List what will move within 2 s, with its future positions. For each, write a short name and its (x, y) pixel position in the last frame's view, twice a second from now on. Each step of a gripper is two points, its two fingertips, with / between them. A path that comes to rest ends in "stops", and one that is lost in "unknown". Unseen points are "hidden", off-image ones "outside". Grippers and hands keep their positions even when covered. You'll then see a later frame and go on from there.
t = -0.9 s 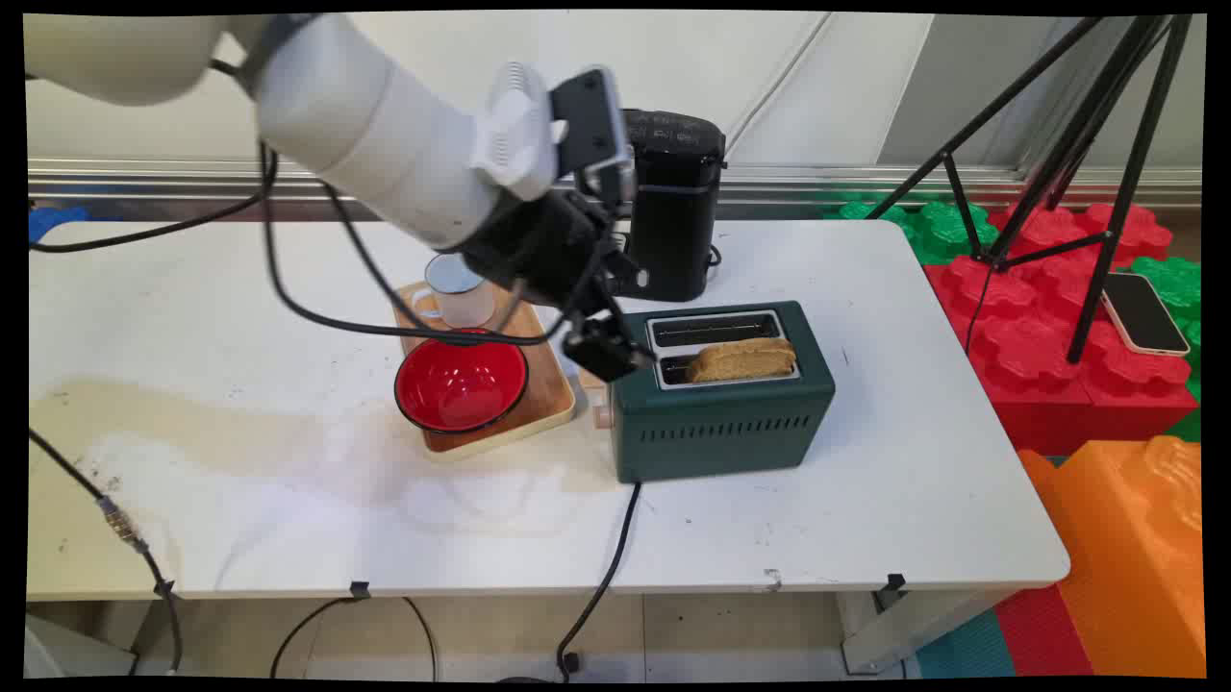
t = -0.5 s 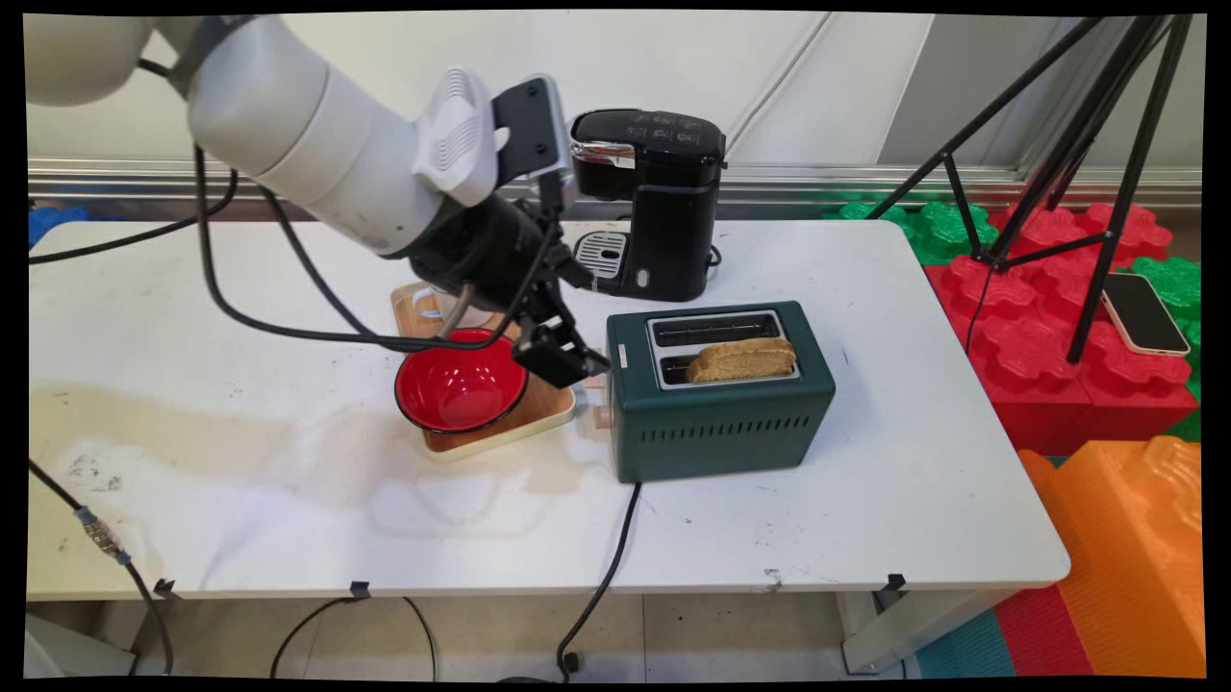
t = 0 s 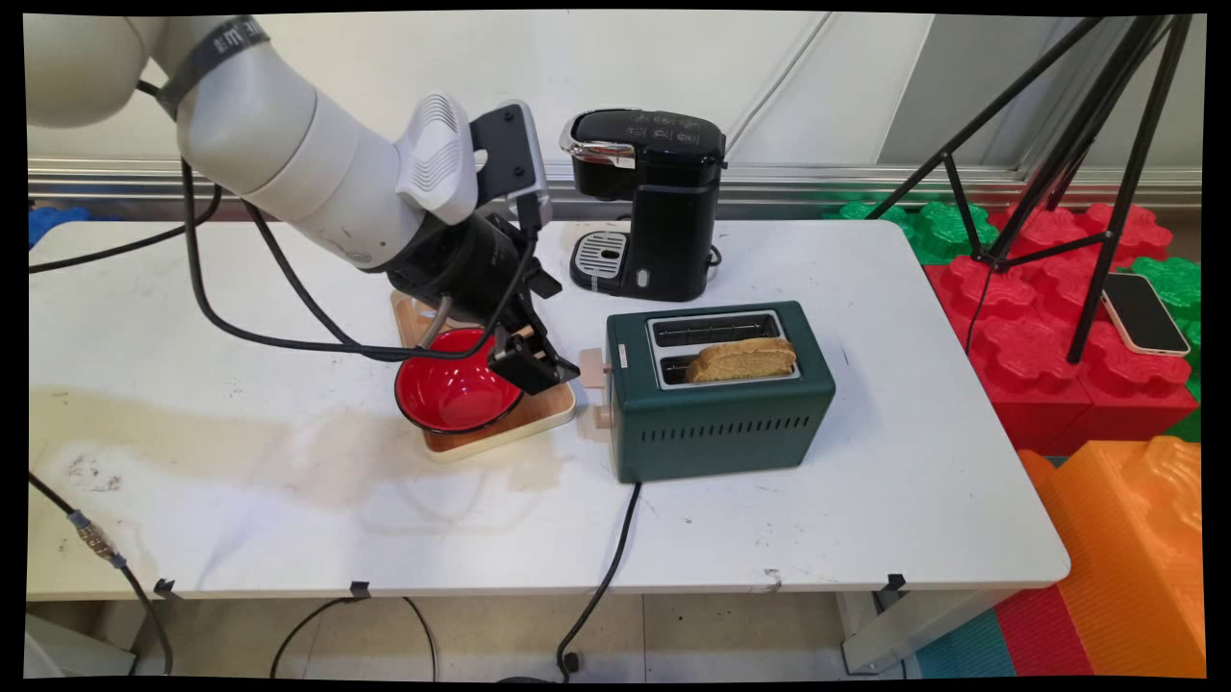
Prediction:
beige toaster lever: (592, 367) (592, 367) (592, 367) (594, 386) (596, 404)
black robot gripper: (575, 377)/(577, 369) (585, 368)/(587, 360) (594, 359)/(596, 352) (602, 378)/(604, 370) (600, 394)/(602, 386)

